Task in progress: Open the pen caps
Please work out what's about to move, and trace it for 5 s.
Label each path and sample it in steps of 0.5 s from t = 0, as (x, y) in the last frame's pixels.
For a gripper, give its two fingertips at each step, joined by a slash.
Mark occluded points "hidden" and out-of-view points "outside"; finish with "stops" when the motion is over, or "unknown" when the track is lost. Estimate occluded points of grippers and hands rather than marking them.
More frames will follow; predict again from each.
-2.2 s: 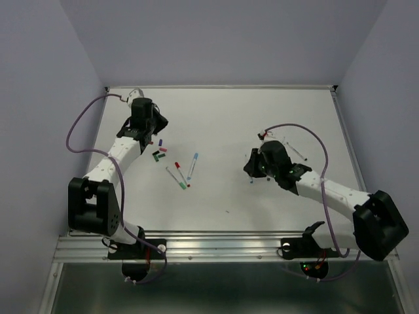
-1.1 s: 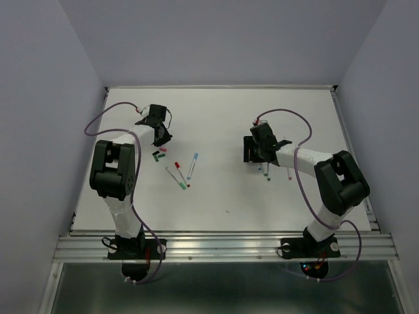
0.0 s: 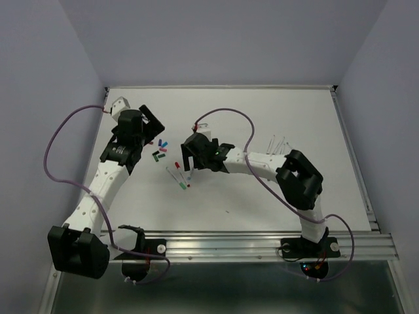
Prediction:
white pen with light blue end: (192, 167) (194, 168) (203, 171) (208, 167) (204, 161) (204, 156) (204, 156) (207, 163) (234, 197) (252, 172) (250, 172)
robot's left gripper: (141, 136)/(159, 122) (141, 144)/(160, 130) (150, 143)/(168, 131) (182, 145)/(197, 138) (193, 144)/(205, 139) (199, 141)/(202, 139) (200, 140)/(202, 139) (200, 141)/(202, 139) (162, 106)/(165, 104) (155, 147)/(158, 145) (153, 164)/(156, 162)
robot's right gripper: (188, 161)/(209, 157) (192, 164)/(205, 162) (206, 171)/(208, 170) (205, 162)/(206, 161) (201, 156)/(202, 155) (200, 151)/(202, 150) (199, 152)/(202, 150) (198, 157)/(200, 156) (225, 198)/(227, 197) (245, 170)/(247, 170) (247, 168)/(253, 167)

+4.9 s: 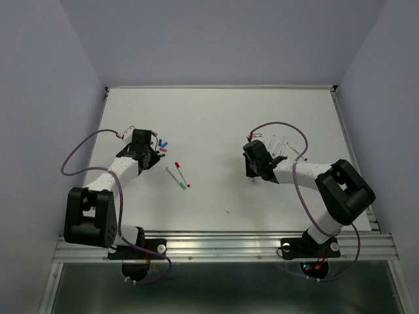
white pen with red end: (183, 175) (183, 175) (183, 175) (183, 175) (187, 175) (200, 171) (205, 165) (203, 162) (203, 164) (208, 181) (226, 200)
red pen cap: (177, 165) (177, 165) (177, 165) (177, 165) (181, 165) (192, 161) (197, 153) (195, 150) hidden hidden hidden
robot's left gripper: (152, 161)/(155, 159) (155, 167)/(159, 164) (151, 166)/(165, 155) (145, 155)/(161, 141) (144, 155)/(161, 141) (154, 153)/(170, 140) (185, 149)/(199, 142) (195, 145)/(201, 141) (198, 144)/(200, 143) (198, 149)/(200, 147) (177, 117)/(180, 115)
robot's right gripper: (248, 168)/(251, 168) (234, 167)/(252, 163) (201, 172)/(218, 161) (178, 166)/(195, 155) (180, 170)/(192, 162) (199, 174)/(201, 173) (199, 157)/(201, 156) (198, 156)/(199, 155) (197, 153)/(198, 152) (200, 167)/(201, 165) (217, 198)/(218, 197)

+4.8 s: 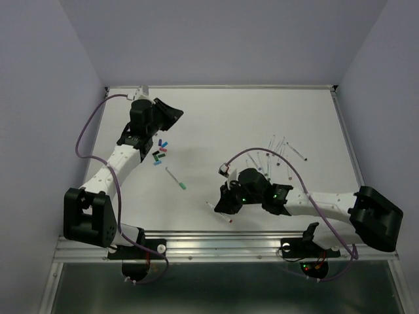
white pen with red end: (219, 212) (239, 177) (244, 174) (242, 178) stops
white pen with light green end: (175, 177) (175, 177) (175, 177) (175, 177) (175, 177) (175, 177) (176, 177) (185, 170) (207, 152) (209, 160) (211, 160)
light green pen cap: (183, 186) (183, 186) (183, 186) (183, 186) (183, 186) (183, 186) (183, 186) (188, 181) (204, 167) (205, 174) (207, 173)
robot's left gripper: (179, 114)/(182, 111) (169, 142)/(172, 140) (167, 154)/(172, 151) (163, 155)/(176, 148) (152, 148)/(171, 135) (160, 178)/(175, 167) (170, 175)/(177, 171) (182, 169)/(185, 168) (208, 146)/(210, 147) (209, 155)/(211, 156) (212, 153)/(214, 155)
robot's right gripper: (214, 209)/(215, 208) (236, 171)/(238, 171) (242, 168)/(246, 167) (227, 165)/(241, 160) (215, 174)/(232, 165) (222, 165)/(242, 159) (226, 164)/(246, 158) (228, 165)/(248, 159) (222, 169)/(238, 160) (220, 157)/(234, 148) (212, 146)/(222, 141)

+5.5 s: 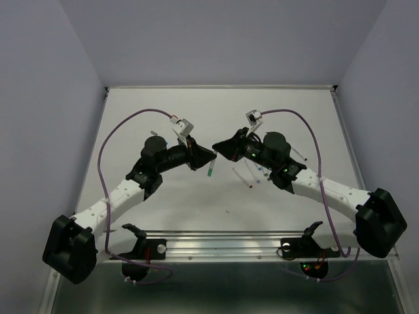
white pen with light green end: (213, 159) (220, 145) (217, 145) (215, 144) (215, 143) (215, 140) (218, 161) (223, 165) (225, 167) (222, 168) (229, 159)
light green pen cap: (210, 172) (215, 158) (212, 158) (211, 157) hidden (208, 151) hidden hidden hidden hidden hidden
robot's left gripper: (214, 153)/(216, 154) (207, 156)/(219, 166) (207, 154)/(217, 163) (210, 153)/(218, 161) (213, 155)/(215, 157) (209, 152)/(211, 153) (209, 175)/(210, 176) (214, 171)/(216, 172) (212, 176)/(214, 176) (211, 174)/(213, 175) (205, 179)/(208, 179)
robot's right gripper: (213, 144)/(214, 144) (222, 130)/(224, 129) (218, 130)/(220, 130) (216, 130)/(217, 130) (215, 128)/(217, 128) (220, 123)/(222, 123) (274, 83)/(274, 83) (217, 160)/(218, 145) (228, 177)/(221, 162) (221, 172)/(220, 169) (220, 169)/(219, 166)

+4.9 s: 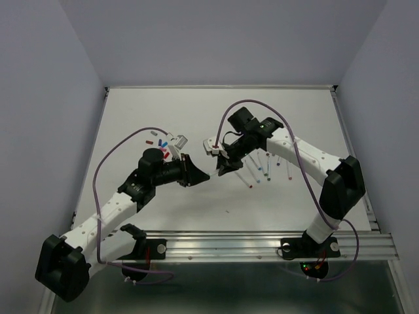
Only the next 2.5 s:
white pen with light green end: (221, 169) (253, 128) (255, 132) (264, 150) (263, 157) (263, 158)
robot's left gripper: (207, 177)/(209, 178) (197, 203)/(199, 204) (175, 159)/(179, 157) (167, 155)/(170, 153) (168, 157)/(174, 154) (165, 151)/(180, 143)
robot's right gripper: (218, 171)/(217, 169) (248, 131)/(249, 128) (255, 128)/(258, 127) (262, 149)/(265, 149) (261, 156)/(266, 156) (258, 155)/(269, 155)

